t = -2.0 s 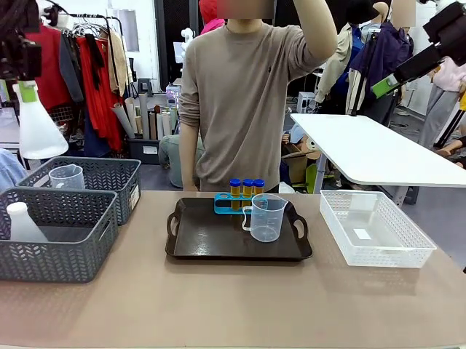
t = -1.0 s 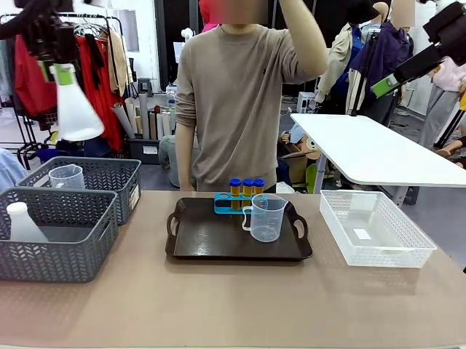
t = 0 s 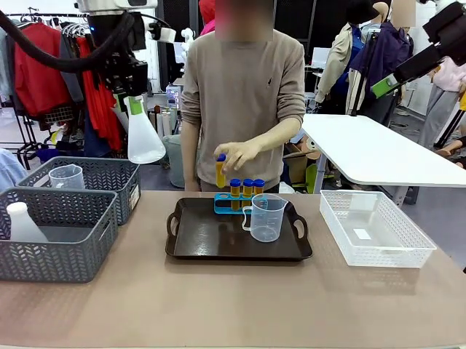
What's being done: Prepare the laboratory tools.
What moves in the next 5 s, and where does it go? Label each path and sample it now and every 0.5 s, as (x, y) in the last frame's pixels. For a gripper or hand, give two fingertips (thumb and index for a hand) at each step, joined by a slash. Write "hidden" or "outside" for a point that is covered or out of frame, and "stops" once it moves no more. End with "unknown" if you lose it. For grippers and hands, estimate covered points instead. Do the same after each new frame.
translucent white conical flask: (144, 133) (111, 121) (102, 120) (102, 121) (135, 137) (165, 172) (188, 196) (198, 202) (208, 206) (211, 209) (210, 214)
blue-capped test tube of yellow liquid: (221, 171) (224, 192) stops
hand on the left: (199, 197)/(194, 206) (202, 196)/(197, 204) (208, 196)/(202, 204) (213, 195)/(208, 204) (213, 194)/(208, 203) outside outside outside outside outside outside
hand on the right: (225, 157)/(216, 156) (228, 177)/(220, 178) (242, 159)/(232, 161) (296, 189)/(305, 196) (296, 193)/(302, 199) outside outside outside outside outside outside
robot's left gripper: (141, 119)/(131, 116) (107, 106)/(95, 103) (95, 103)/(84, 100) (97, 105)/(86, 102) (127, 122)/(119, 118) (160, 159)/(154, 153) (188, 184)/(183, 178) (191, 186)/(186, 179) (201, 193)/(197, 186) (207, 197)/(204, 190) (207, 204)/(205, 196)

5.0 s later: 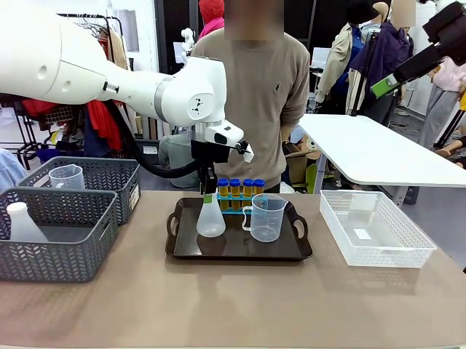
robot's left gripper: (207, 204)/(205, 196) (209, 204)/(206, 196) (208, 206)/(206, 198) (210, 207)/(204, 193) (210, 205)/(204, 188) (210, 204)/(204, 188) (210, 205)/(204, 188) (202, 185)/(193, 171) (187, 135)/(174, 126) (180, 88)/(164, 85) (168, 51)/(154, 50)

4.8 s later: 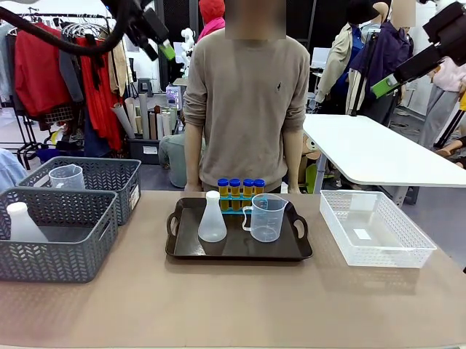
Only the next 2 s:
robot's left gripper: (174, 62)/(159, 61) (159, 52)/(146, 52) (150, 59)/(137, 57) stops

